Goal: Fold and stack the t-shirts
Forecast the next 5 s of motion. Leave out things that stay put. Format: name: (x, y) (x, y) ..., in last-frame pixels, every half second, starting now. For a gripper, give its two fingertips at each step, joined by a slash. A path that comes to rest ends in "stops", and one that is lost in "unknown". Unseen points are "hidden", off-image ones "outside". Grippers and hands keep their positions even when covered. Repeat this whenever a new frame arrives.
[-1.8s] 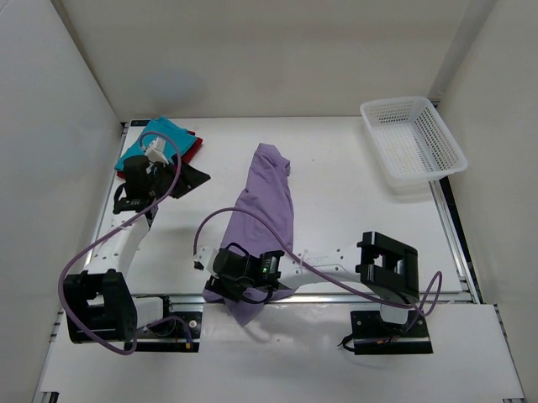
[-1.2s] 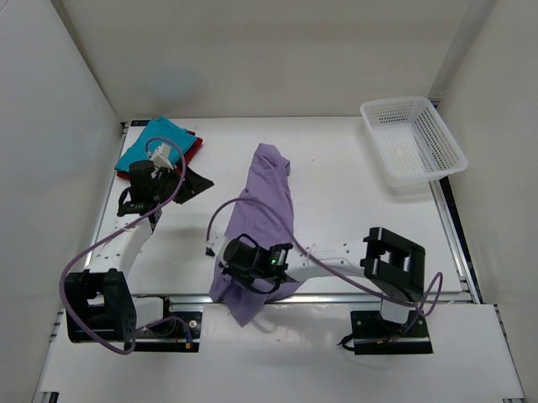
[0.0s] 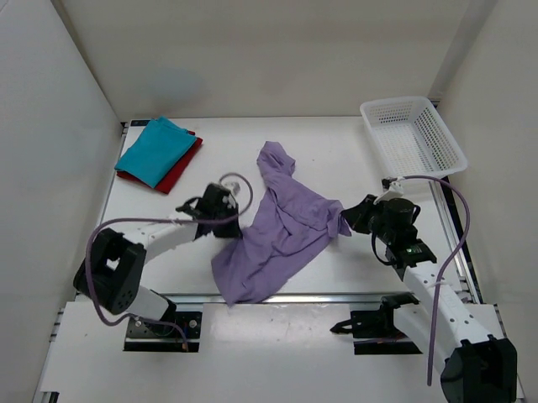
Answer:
purple t-shirt: (277, 231) (272, 192) (273, 187) (273, 187) (273, 187) (273, 187) (274, 187) (274, 187) (274, 187) (277, 187) (279, 189)
robot's left gripper: (241, 235)/(241, 235) (230, 160)/(250, 157) (199, 198)/(211, 191) (200, 198)/(210, 191) (193, 191)/(201, 184) (198, 185)/(198, 185) (202, 182)/(202, 182) (207, 183)/(207, 183) (207, 183)/(207, 183) (227, 166)/(227, 166) (136, 88)/(136, 88)
robot's right gripper: (343, 212)/(345, 212) (345, 230)/(347, 231) (339, 229)/(343, 230) (315, 243)/(322, 242) (313, 242)/(319, 240) (313, 242)/(322, 241) (314, 252)/(323, 250) (319, 247)/(328, 244) (322, 240)/(324, 240) (342, 192)/(344, 192) (404, 88)/(407, 88)

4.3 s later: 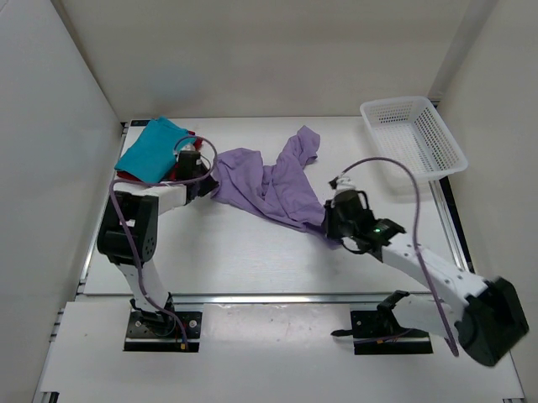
purple t-shirt: (276, 186) (278, 189) (281, 191) (282, 192) (283, 115) (277, 132) (271, 183) (271, 180) (269, 170) stops
robot's left gripper: (217, 184)/(217, 184) (163, 99)/(163, 99) (143, 90)/(143, 90) (189, 131)/(189, 131) (141, 47)/(141, 47) (155, 126)/(155, 126) (170, 221)/(170, 221) (171, 203)/(171, 203) (171, 186)/(171, 186) (167, 189)/(171, 184) (170, 211)/(175, 204)
robot's right gripper: (324, 225)/(326, 224) (391, 118)/(394, 119) (380, 58)/(383, 58) (345, 84)/(347, 84) outside (383, 128)/(385, 128) (364, 234)/(366, 234) (357, 203)/(358, 204) (351, 160)/(353, 161) (344, 148)/(351, 151) (357, 203)/(362, 206)

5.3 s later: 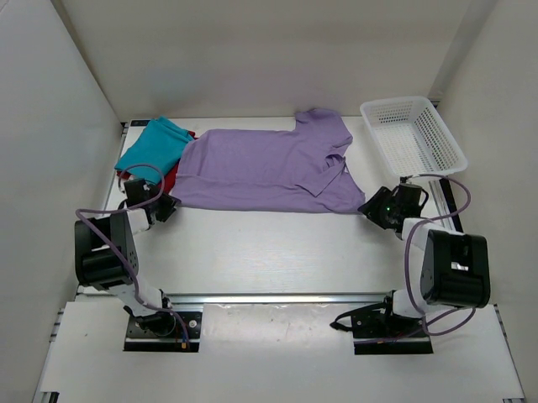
purple t-shirt: (269, 168) (269, 168) (273, 182) (278, 197) (279, 201) stops
robot's left gripper: (174, 208)/(179, 201) (180, 200)/(180, 200) (182, 204)/(182, 204) (170, 236)/(170, 236) (174, 240)/(183, 229) (240, 222)/(247, 220) (266, 240)/(274, 240) (270, 238)/(277, 238) (268, 241)/(275, 242) stops
robot's right gripper: (360, 208)/(368, 215) (362, 203)/(363, 204) (370, 212)/(371, 213) (383, 230)/(384, 231) (383, 218)/(390, 225) (334, 230)/(338, 232) (336, 233)/(340, 235) (333, 229)/(337, 231) (332, 228)/(335, 230) (314, 192)/(317, 192) (329, 208)/(336, 210)

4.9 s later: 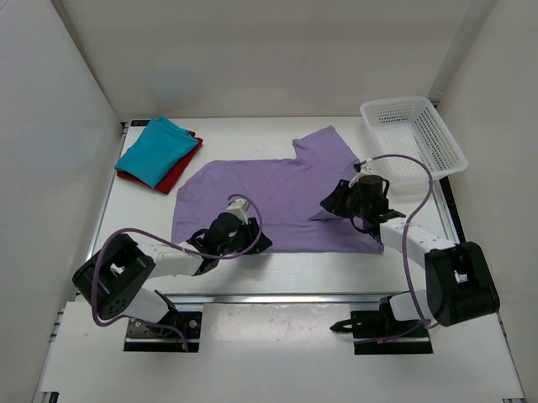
robot's left gripper: (265, 242)/(271, 242) (266, 244)/(273, 244) (267, 244)/(274, 244) (266, 243)/(273, 243) (265, 243)/(272, 243) (256, 239)/(263, 238) (245, 240)/(252, 238) (245, 242)/(252, 240) (248, 243)/(255, 241) (256, 230)/(263, 230) (264, 242)/(265, 242)
robot's right gripper: (322, 202)/(327, 203) (320, 205)/(329, 207) (324, 209)/(326, 209) (307, 192)/(310, 192) (328, 182)/(330, 182) (347, 185)/(349, 185) (359, 175)/(362, 175) (364, 190)/(366, 191) (357, 186)/(358, 186) (347, 180)/(348, 181) (328, 240)/(330, 240)

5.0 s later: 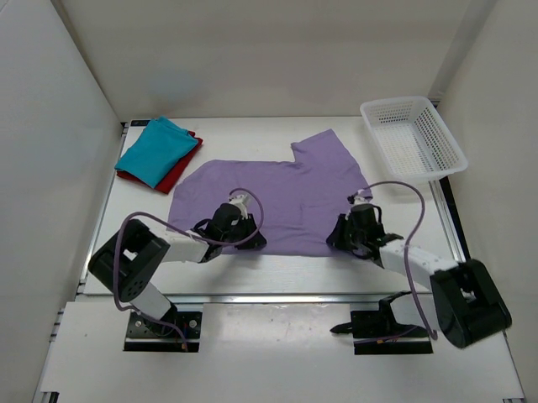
purple t-shirt: (276, 204) (275, 221) (275, 228) (275, 228) (275, 228) (275, 228) (275, 228) (276, 228) (282, 230) stops
robot's left gripper: (264, 242)/(265, 242) (256, 249)/(263, 248) (191, 194)/(198, 188) (180, 195)/(194, 187) (204, 193)/(204, 193) (183, 206)/(199, 198) (186, 196)/(205, 190) (214, 202)/(214, 202) (201, 230)/(225, 224) (226, 221)/(237, 220) (226, 222)/(235, 222)
robot's right gripper: (328, 240)/(330, 240) (340, 241)/(343, 242) (313, 180)/(315, 181) (326, 162)/(332, 164) (322, 148)/(332, 151) (319, 140)/(331, 142) (314, 149)/(326, 151) (317, 149)/(328, 151) stops

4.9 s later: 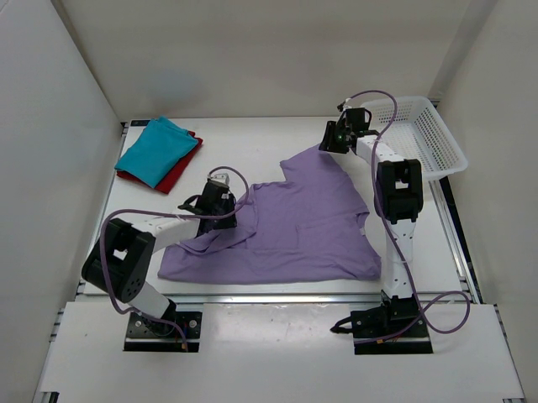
purple t-shirt: (283, 230) (283, 230) (282, 229) (280, 229) (276, 227) (274, 222) (273, 220) (272, 222) (270, 226) (269, 231) (270, 236)
robot's left gripper: (226, 221)/(235, 221) (232, 222)/(232, 222) (231, 207)/(231, 207) (215, 192)/(215, 192) (206, 171)/(206, 171) (201, 159)/(201, 159) (189, 156)/(189, 156) (183, 161)/(183, 161) (186, 171)/(186, 171) (171, 179)/(171, 179) (165, 188)/(165, 188)
robot's right gripper: (321, 148)/(328, 150) (321, 148)/(329, 149) (326, 138)/(335, 140) (319, 139)/(325, 141) (318, 143)/(322, 144) (325, 139)/(326, 140) (338, 133)/(340, 134) (334, 167)/(335, 167) (352, 177)/(354, 177) (362, 194)/(364, 194) (370, 216)/(372, 216)

